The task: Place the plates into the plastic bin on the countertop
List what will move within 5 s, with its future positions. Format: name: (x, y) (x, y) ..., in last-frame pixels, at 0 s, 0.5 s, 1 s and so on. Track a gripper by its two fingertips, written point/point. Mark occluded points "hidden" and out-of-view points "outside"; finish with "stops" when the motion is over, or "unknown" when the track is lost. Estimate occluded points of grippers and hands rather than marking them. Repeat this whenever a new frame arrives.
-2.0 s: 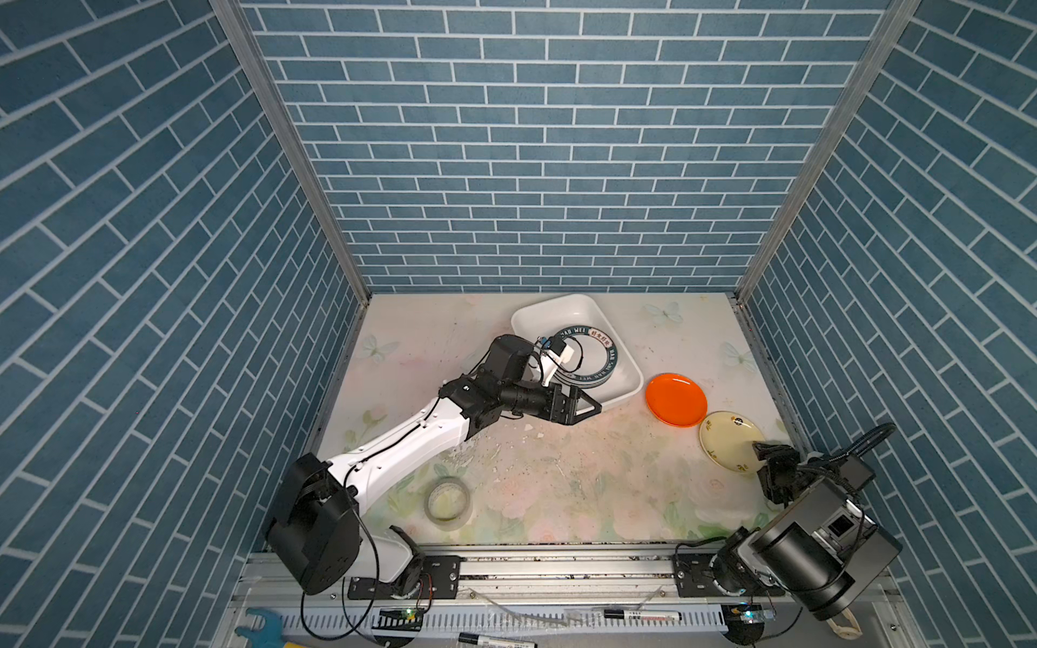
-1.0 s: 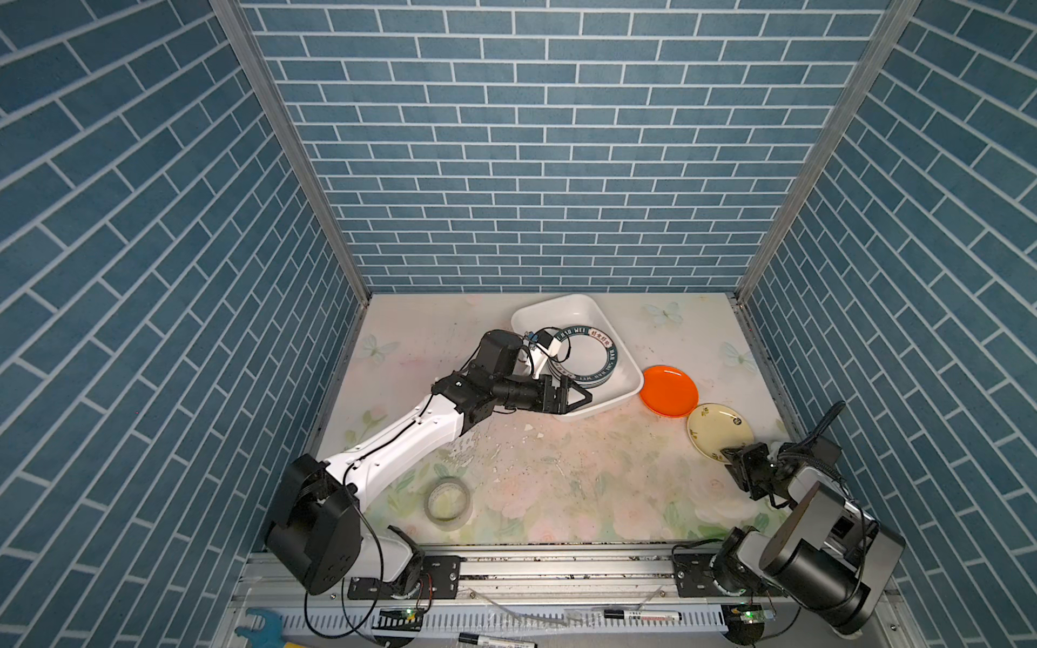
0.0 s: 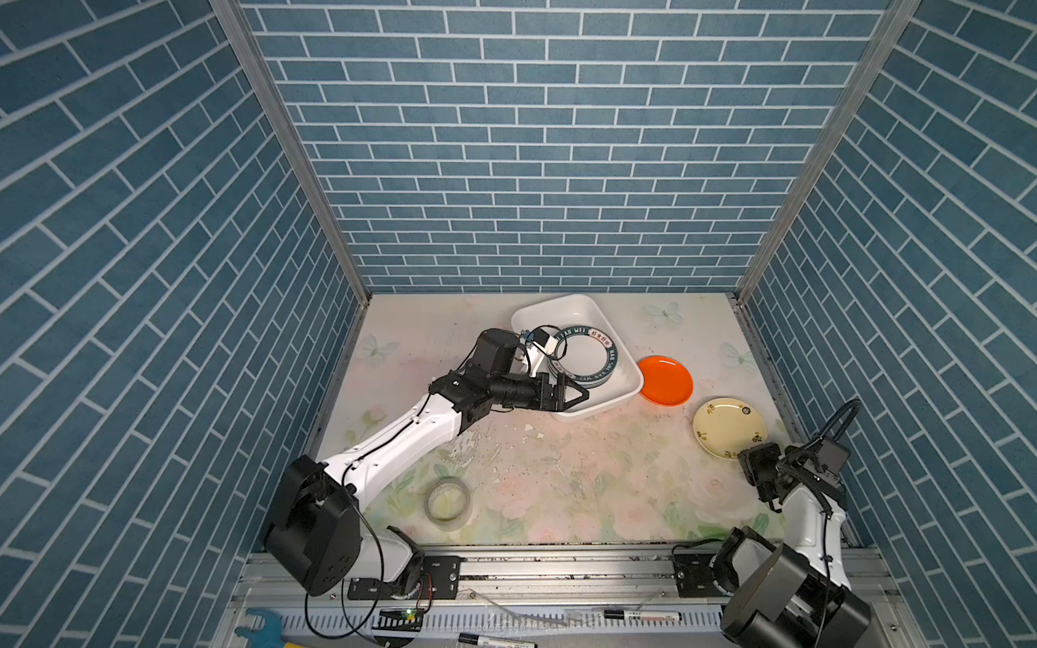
cream patterned plate: (731, 428) (747, 411) (740, 406) (716, 378) (658, 346) (611, 327) (585, 327) (582, 337) (581, 342) (580, 347) (579, 352)
robot's left gripper: (561, 395)/(588, 395) (554, 391)/(582, 391) (544, 384)/(571, 381) (488, 363)/(514, 347) (461, 358)/(482, 336) (447, 354)/(468, 330) (442, 353)/(464, 330) (440, 347)/(462, 325) stops
robot's right gripper: (739, 455)/(740, 457) (756, 441)/(756, 444) (754, 439)/(755, 442) (734, 406)/(735, 408) (675, 363)/(677, 365) (627, 345)/(628, 346) (600, 345)/(601, 346) (595, 354)/(596, 356) (597, 364)/(598, 366) (589, 366)/(595, 374) (594, 353)/(605, 368)

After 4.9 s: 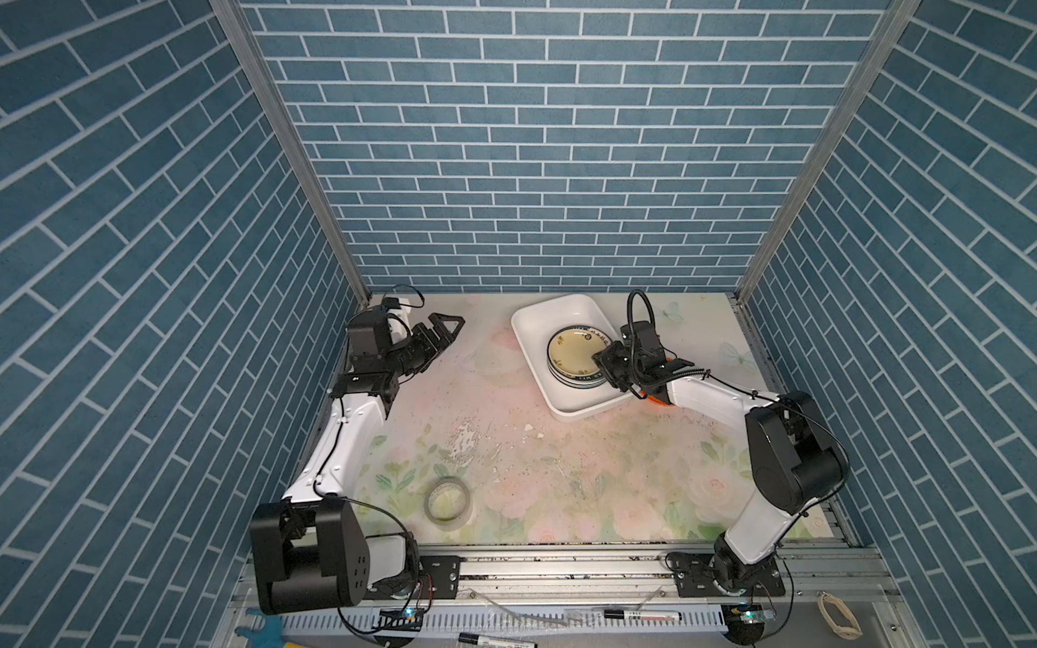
orange plate: (664, 381) (664, 381) (664, 381) (664, 381) (664, 381) (663, 379) (671, 377) (686, 383) (705, 398) (688, 388) (672, 378)
robot's left gripper: (442, 342)/(463, 320) (487, 342)/(507, 328) (571, 385)/(588, 386) (610, 453)/(630, 464) (606, 451)/(628, 464) (602, 449)/(625, 464) (600, 445)/(623, 460) (576, 410)/(603, 421) (563, 401)/(593, 410) (537, 382)/(567, 383) (493, 377)/(522, 362)
robot's right gripper: (593, 356)/(600, 367) (622, 340)/(640, 359) (690, 389)/(712, 415) (679, 400)/(698, 425) (671, 397)/(686, 418) (672, 391)/(677, 401) (678, 397)/(679, 399) (711, 398)/(712, 400) (731, 424)/(733, 426) (723, 417)/(725, 419) (696, 397)/(697, 399)

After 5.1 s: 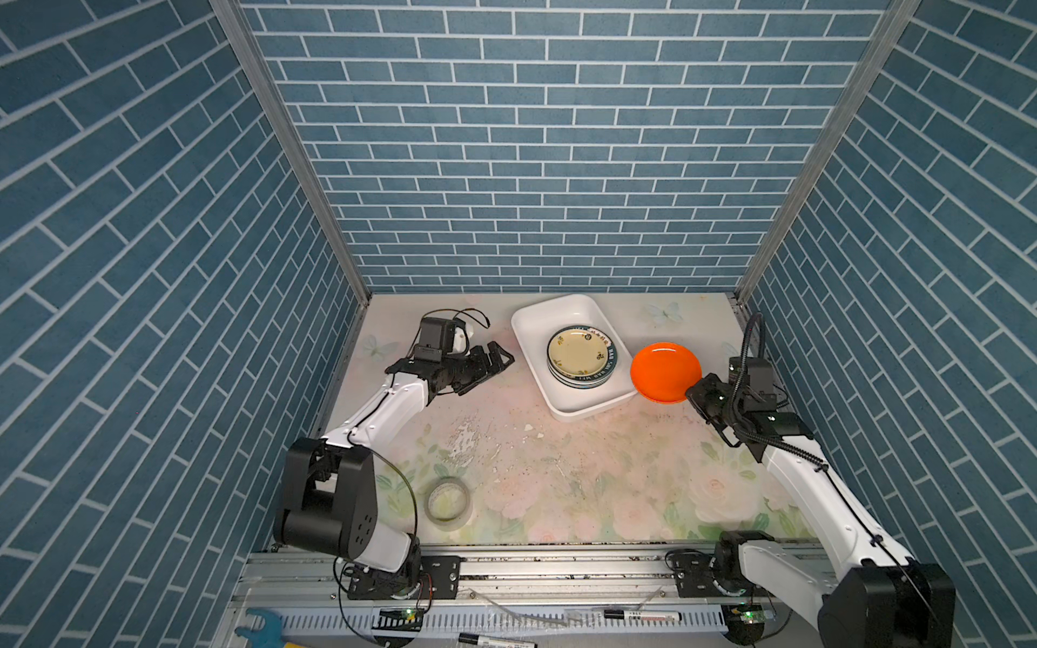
orange plate: (666, 371) (621, 347) (590, 341) (582, 346) stops
robot's left gripper: (486, 376)/(514, 359) (473, 368)/(500, 349) (471, 366)/(498, 347) (461, 365)/(487, 344) (459, 365)/(484, 343) (457, 365)/(481, 342) (458, 364)/(482, 341) (456, 364)/(480, 341) (446, 355)/(472, 335) (451, 342)/(484, 335) (465, 348)/(504, 353)
robot's right gripper: (688, 390)/(690, 391) (644, 360)/(645, 361) (611, 349)/(613, 351) (602, 354)/(604, 355) (598, 354)/(600, 356) (596, 354)/(601, 358) (596, 353)/(602, 359) (600, 349)/(613, 358) (633, 336)/(657, 348) (693, 376)/(731, 393) (748, 417)/(796, 444)

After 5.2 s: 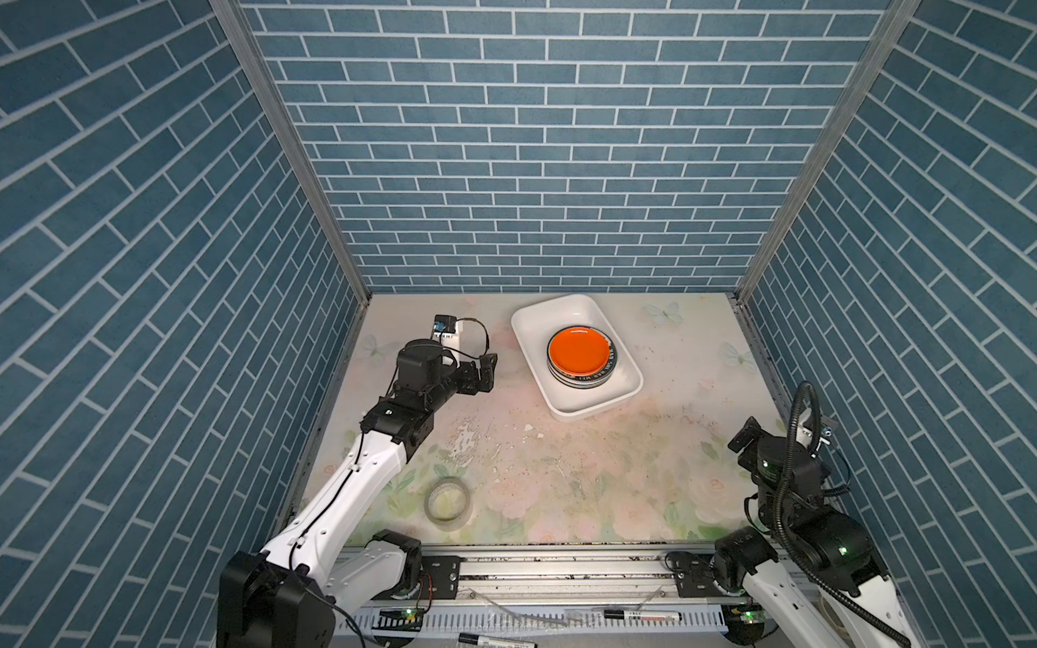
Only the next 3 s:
robot's left gripper: (456, 353)/(497, 357) (410, 387)/(455, 385) (386, 403)/(429, 396) (398, 386)/(439, 383) stops
robot's right gripper: (749, 419)/(799, 447) (731, 406)/(779, 426) (724, 407)/(769, 425) (700, 388)/(742, 398) (698, 380)/(739, 389) stops

